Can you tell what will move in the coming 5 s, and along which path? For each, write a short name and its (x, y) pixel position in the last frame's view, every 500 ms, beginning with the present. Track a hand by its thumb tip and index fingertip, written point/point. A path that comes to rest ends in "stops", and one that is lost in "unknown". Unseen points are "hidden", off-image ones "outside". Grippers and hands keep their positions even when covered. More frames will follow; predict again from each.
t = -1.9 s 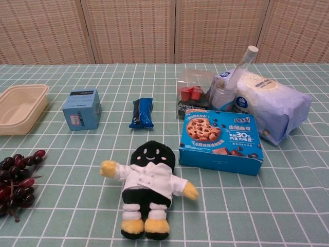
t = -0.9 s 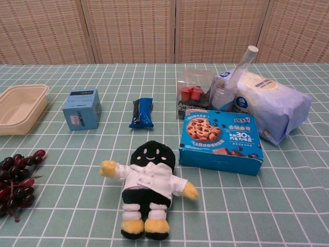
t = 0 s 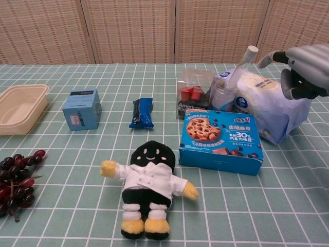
clear test tube with white stopper: (234, 79) (233, 79) (228, 79) (224, 80) (229, 80) (229, 80) (229, 80) (229, 80) (230, 81) (231, 80) (235, 72)
right robot hand: (285, 72)/(259, 66) (268, 79)/(243, 73) (258, 79)/(233, 74) (253, 79)/(232, 68) (260, 85)/(248, 55) (247, 89)/(242, 61) (234, 81)/(233, 60) (229, 82)/(227, 68) (226, 84)/(227, 73) (225, 84)/(228, 75) (229, 76)/(232, 68)

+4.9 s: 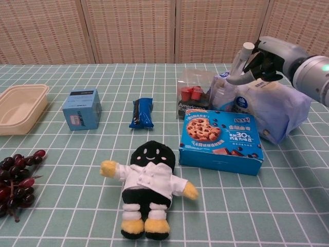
clear test tube with white stopper: (234, 76) (239, 60) (242, 40) (234, 29) (235, 47) (234, 53) (234, 50) (239, 60) (234, 50) (240, 65) (243, 50)
right robot hand: (228, 79)/(231, 71) (232, 61)/(235, 55) (241, 31)/(243, 24) (238, 10)/(239, 5) (232, 44)/(232, 36) (229, 52)/(228, 44) (231, 43)/(229, 36) (232, 64)/(230, 54) (234, 42)/(231, 34) (232, 70)/(232, 59) (239, 50)/(240, 40)

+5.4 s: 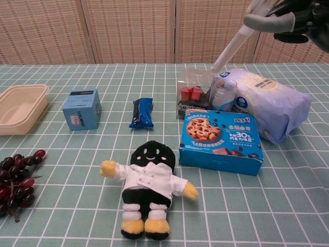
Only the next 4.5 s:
clear test tube with white stopper: (245, 31) (262, 36) (257, 41) (249, 46) (243, 56) (239, 67) (233, 79) stops
right robot hand: (245, 20)/(247, 12) (253, 21)/(265, 12) (246, 23)/(262, 15) (237, 29)/(253, 22) (231, 42)/(246, 36) (227, 56)/(237, 47) (222, 69)/(226, 55) (252, 65)/(248, 36) (286, 65)/(276, 27) outside

